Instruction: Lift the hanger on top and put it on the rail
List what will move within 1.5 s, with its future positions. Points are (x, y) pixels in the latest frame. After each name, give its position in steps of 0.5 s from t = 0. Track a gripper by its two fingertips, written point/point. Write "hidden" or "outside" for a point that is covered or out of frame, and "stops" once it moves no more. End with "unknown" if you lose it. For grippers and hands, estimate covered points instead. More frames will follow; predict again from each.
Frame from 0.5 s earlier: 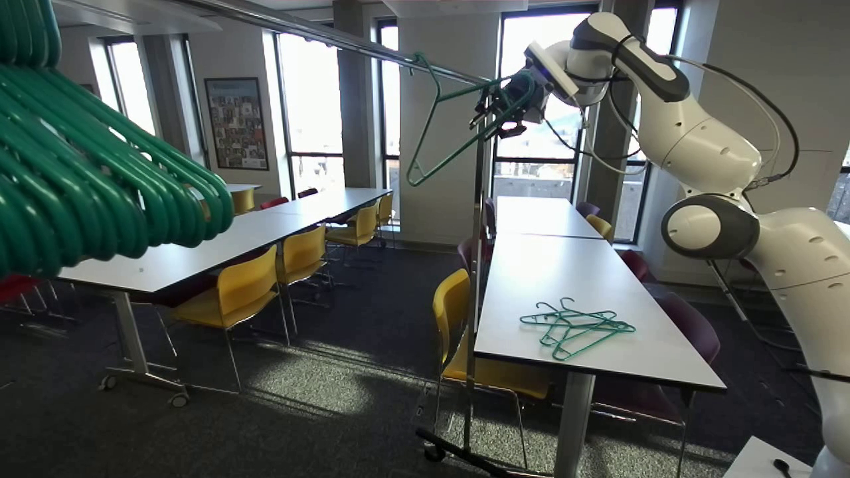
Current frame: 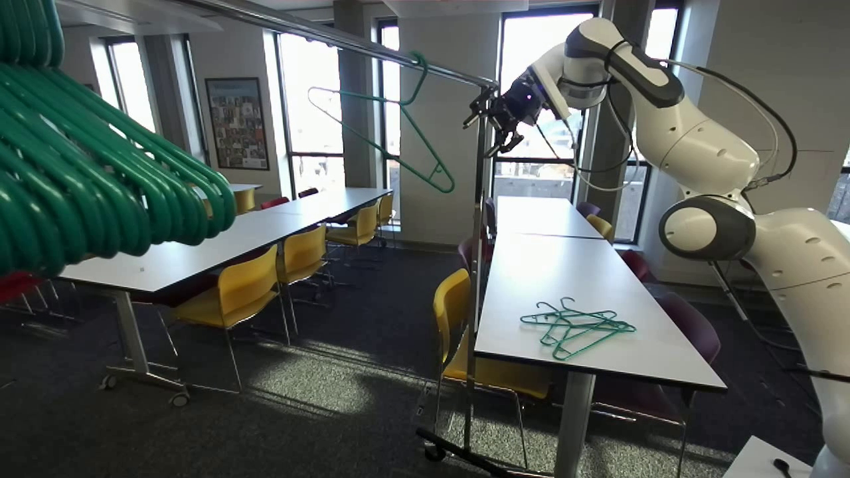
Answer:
green plastic hanger: (396, 125) (416, 134) (417, 133) (424, 128)
gripper: (483, 158)/(464, 132) (511, 181)/(490, 163) (532, 195)/(511, 191) (534, 208)/(516, 207)

